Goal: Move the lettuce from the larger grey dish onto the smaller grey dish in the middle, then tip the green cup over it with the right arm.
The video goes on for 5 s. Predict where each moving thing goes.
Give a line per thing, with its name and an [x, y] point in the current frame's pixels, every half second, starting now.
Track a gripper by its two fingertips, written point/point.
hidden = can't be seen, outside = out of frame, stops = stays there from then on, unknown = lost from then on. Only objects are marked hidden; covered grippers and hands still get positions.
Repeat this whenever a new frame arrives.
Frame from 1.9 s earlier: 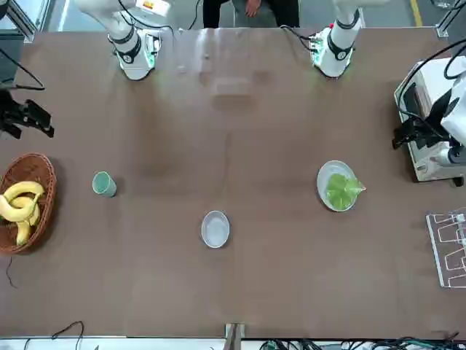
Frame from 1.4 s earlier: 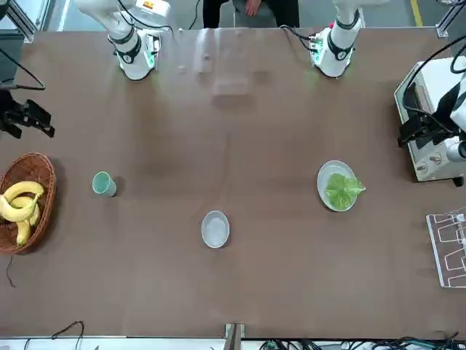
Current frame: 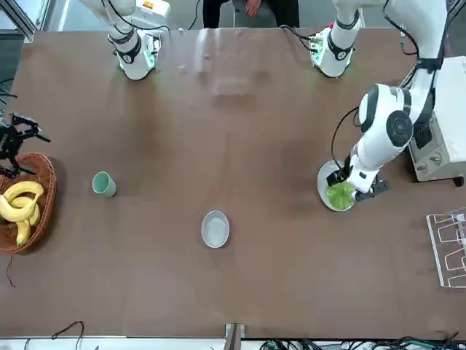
lettuce leaf: [344, 191] [344, 191] [343, 192] [345, 194] [346, 196] [345, 199] [335, 200] [300, 205] [268, 213] [236, 222] [216, 227]
left gripper: [49, 141]/[35, 173] [64, 152]/[57, 184] [76, 160]/[71, 189] [85, 167]/[80, 194] [91, 173]/[86, 199] [93, 177]/[87, 203] [95, 178]/[90, 205] [102, 178]/[96, 205] [107, 176]/[102, 201] [112, 174]/[107, 196] [116, 176]/[112, 196]
right gripper: [342, 187]/[362, 195] [349, 186]/[363, 195] [348, 189]/[358, 198] [348, 192]/[354, 198] [350, 194]/[355, 199] [350, 195]/[355, 200] [341, 197]/[346, 202] [307, 200]/[313, 205] [276, 206]/[281, 210] [244, 212]/[249, 215] [225, 215]/[230, 219]

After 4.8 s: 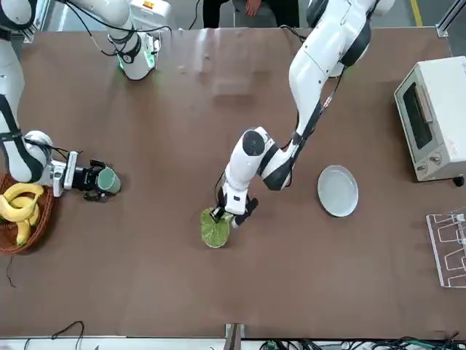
green cup: [109, 181] [112, 187] [114, 195] [117, 206] [120, 217] [131, 226] [156, 230] [176, 229] [186, 224] [195, 218] [196, 217]
left gripper: [115, 174]/[111, 194] [117, 179]/[114, 199] [120, 187]/[117, 207] [124, 198]/[120, 218] [128, 208]/[122, 230] [140, 217]/[132, 239] [164, 219]/[155, 242] [183, 216]/[174, 239] [193, 212]/[183, 233] [202, 206]/[191, 226] [204, 204]/[190, 224]
right gripper: [225, 215]/[230, 219] [225, 216]/[231, 219] [226, 217]/[234, 222] [229, 221]/[243, 227] [233, 225]/[252, 232] [262, 225]/[290, 234] [330, 214]/[367, 223] [380, 193]/[416, 197] [405, 167]/[434, 169] [425, 148]/[451, 149] [427, 144]/[453, 146]

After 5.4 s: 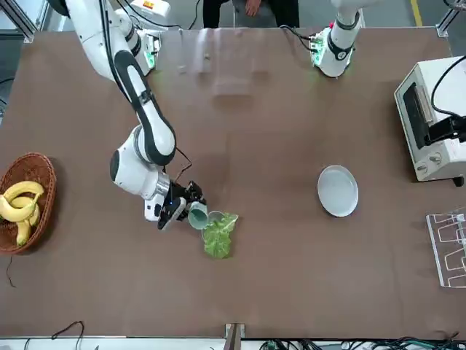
green cup: [198, 216] [201, 216] [205, 215] [206, 215] [207, 212] [208, 211] [208, 210] [208, 209] [209, 207] stops
left gripper: [206, 202]/[191, 221] [209, 202]/[195, 220] [213, 201]/[197, 217] [214, 201]/[199, 216] [216, 200]/[200, 213] [216, 199]/[201, 211] [216, 198]/[201, 210] [217, 198]/[202, 209] [218, 198]/[204, 207] [219, 198]/[206, 205] [220, 198]/[208, 203]
right gripper: [426, 143]/[452, 145] [427, 150]/[453, 151] [424, 153]/[450, 155] [422, 155]/[449, 156] [422, 156]/[448, 157] [422, 156]/[448, 157] [422, 156]/[448, 157] [422, 156]/[448, 157] [420, 155]/[447, 157] [417, 153]/[447, 155] [413, 150]/[446, 152]

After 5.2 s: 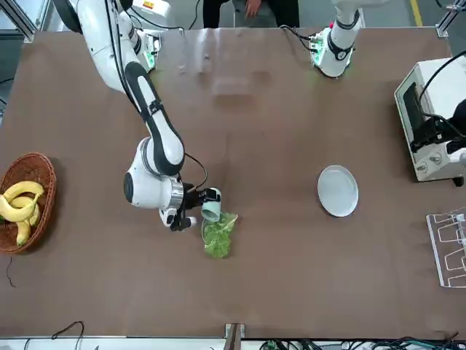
green cup: [212, 205] [211, 204] [211, 202] [210, 203] [195, 212] [160, 222] [118, 202] [112, 195] [107, 189] stops
left gripper: [220, 198]/[208, 203] [219, 199]/[209, 200] [219, 201]/[211, 197] [218, 202]/[210, 196] [202, 204]/[191, 209] [167, 208]/[153, 228] [122, 192]/[120, 214] [117, 186]/[115, 207] [112, 180]/[109, 201] [108, 177]/[104, 200] [97, 180]/[90, 205]

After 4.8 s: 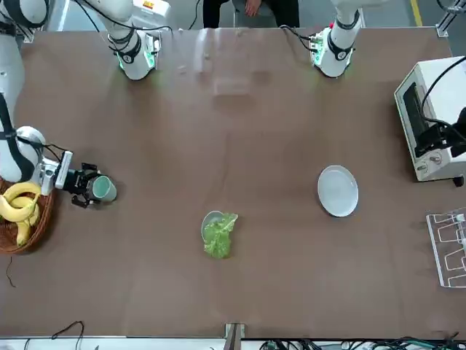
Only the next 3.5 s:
left gripper: [107, 177]/[100, 202] [85, 186]/[76, 213] [75, 206]/[60, 236] [84, 224]/[63, 245] [86, 219]/[62, 232] [66, 198]/[38, 208] [60, 165]/[29, 171] [73, 137]/[41, 142]
right gripper: [416, 155]/[450, 155] [416, 154]/[450, 155] [415, 154]/[450, 155] [415, 154]/[450, 155] [415, 153]/[450, 155] [417, 148]/[452, 150] [421, 137]/[454, 144] [419, 137]/[453, 144]

